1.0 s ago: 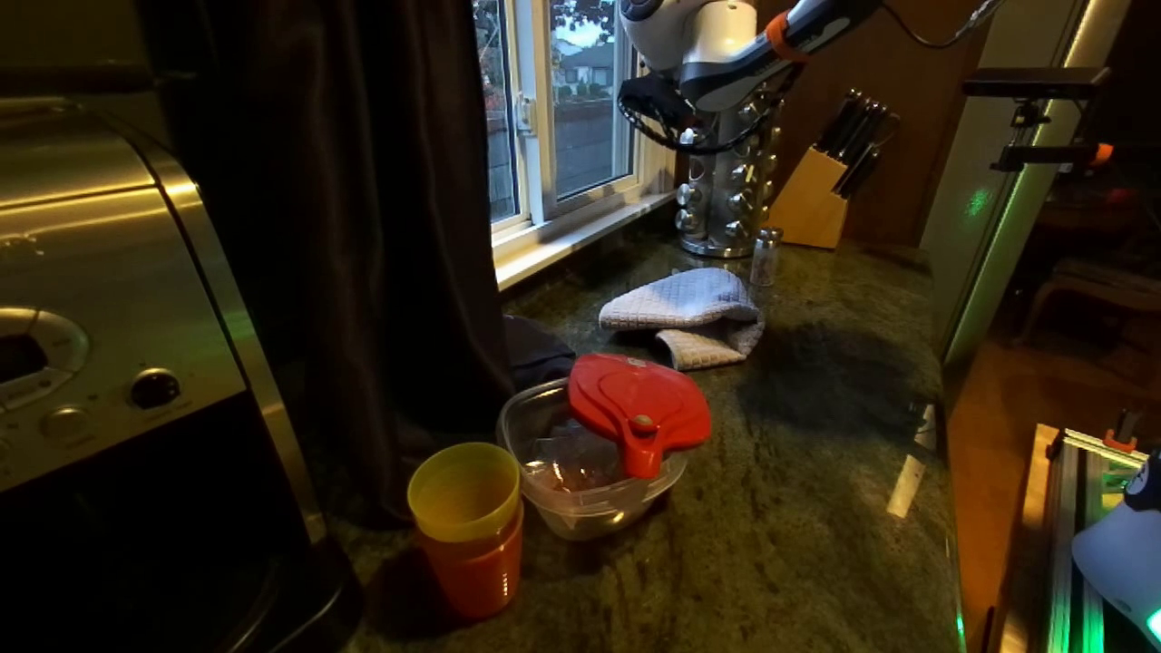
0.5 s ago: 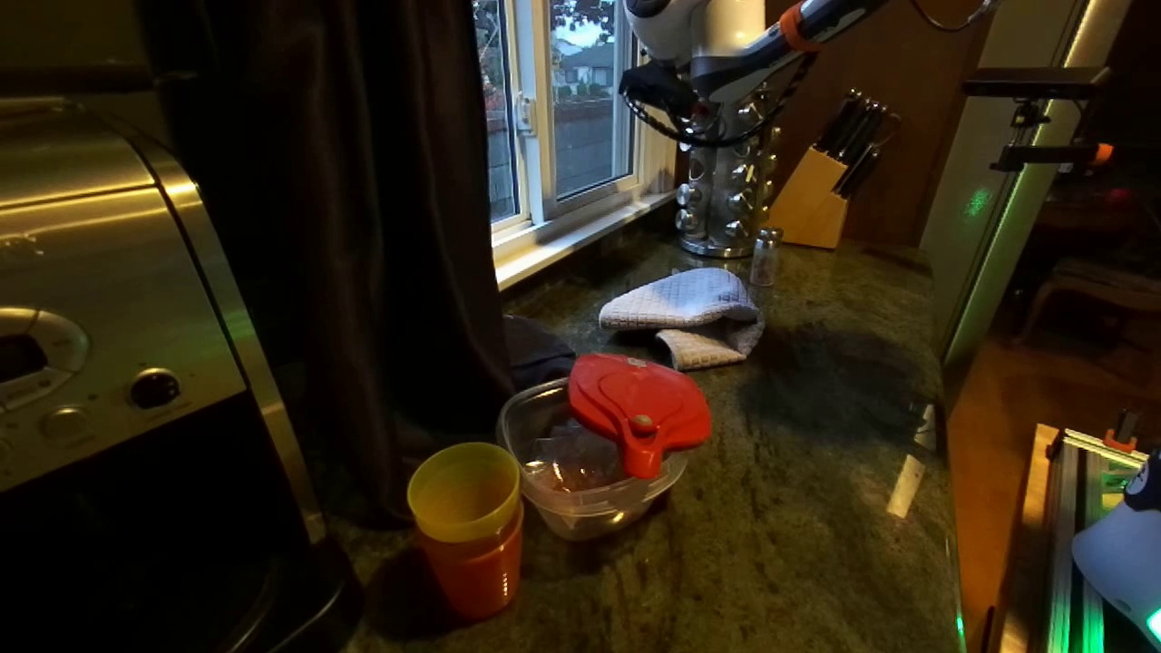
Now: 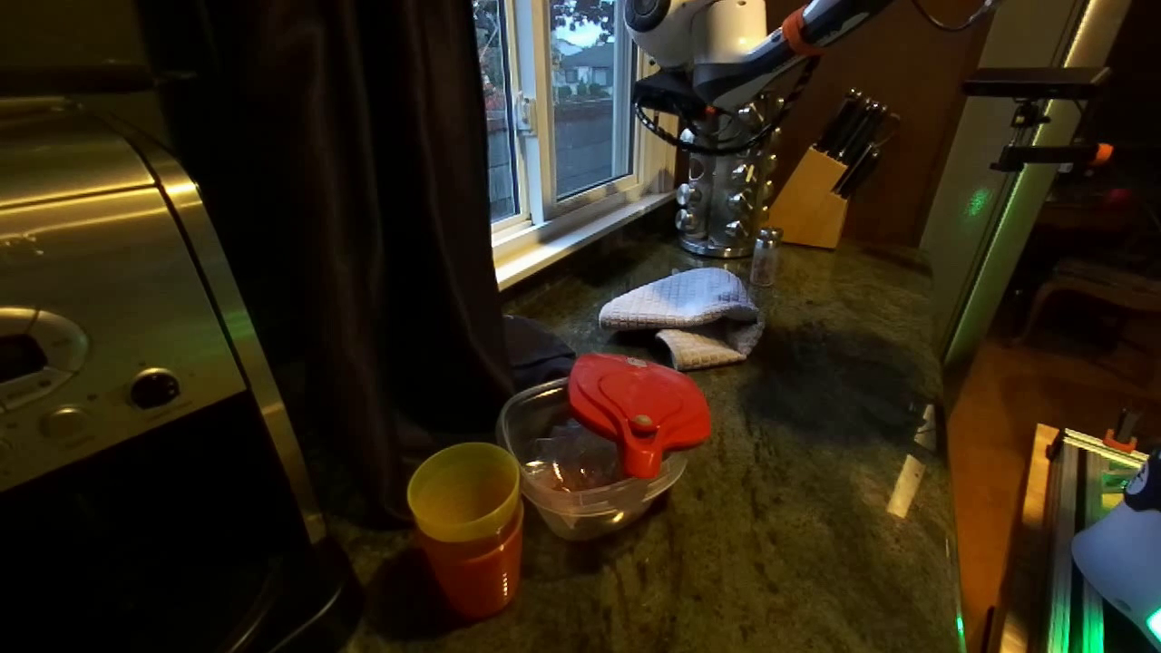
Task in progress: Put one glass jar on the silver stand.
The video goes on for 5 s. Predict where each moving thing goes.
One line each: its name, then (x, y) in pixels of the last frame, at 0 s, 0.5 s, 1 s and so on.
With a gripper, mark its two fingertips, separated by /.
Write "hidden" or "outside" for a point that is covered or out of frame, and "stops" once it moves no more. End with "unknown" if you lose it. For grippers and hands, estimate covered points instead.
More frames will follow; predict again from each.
gripper: (709, 75)/(708, 75) (713, 80)/(713, 80) (716, 82)/(716, 82) (727, 80)/(727, 80) (727, 76)/(727, 76) (724, 84)/(724, 84) (728, 84)/(728, 84) (740, 81)/(740, 81) (752, 80)/(751, 80) (763, 79)/(762, 79) (764, 79)/(764, 79)

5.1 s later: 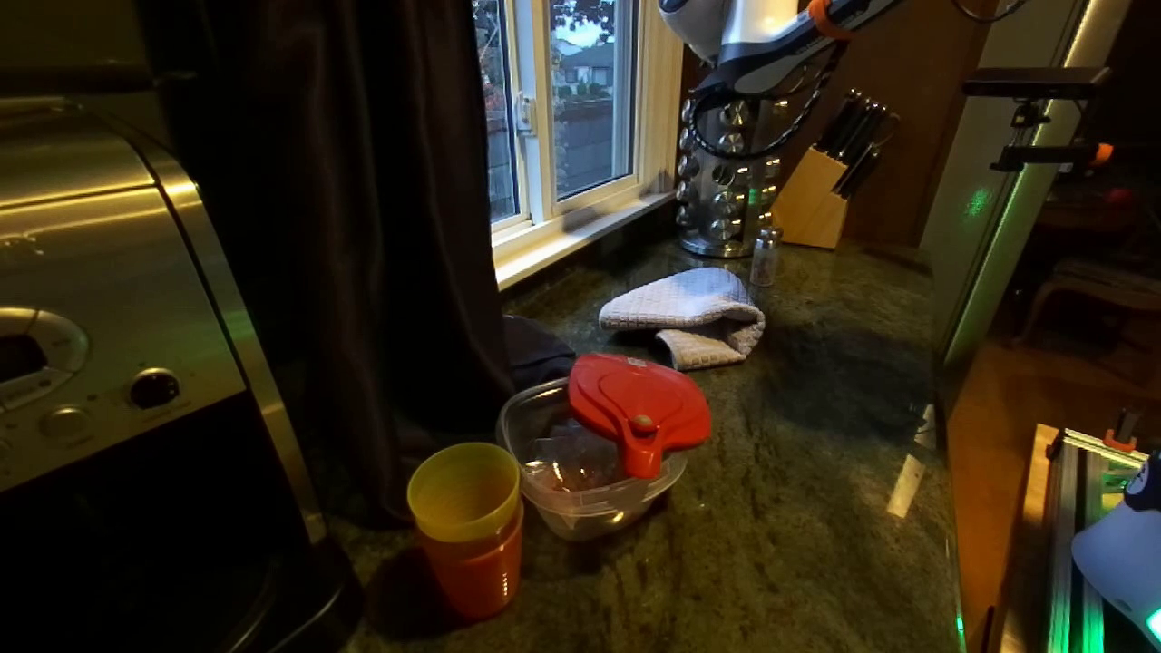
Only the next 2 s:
gripper: (764, 79)/(764, 79) (755, 57)/(754, 57) (750, 40)/(738, 44) (772, 48)/(731, 62) (767, 71)/(721, 88)

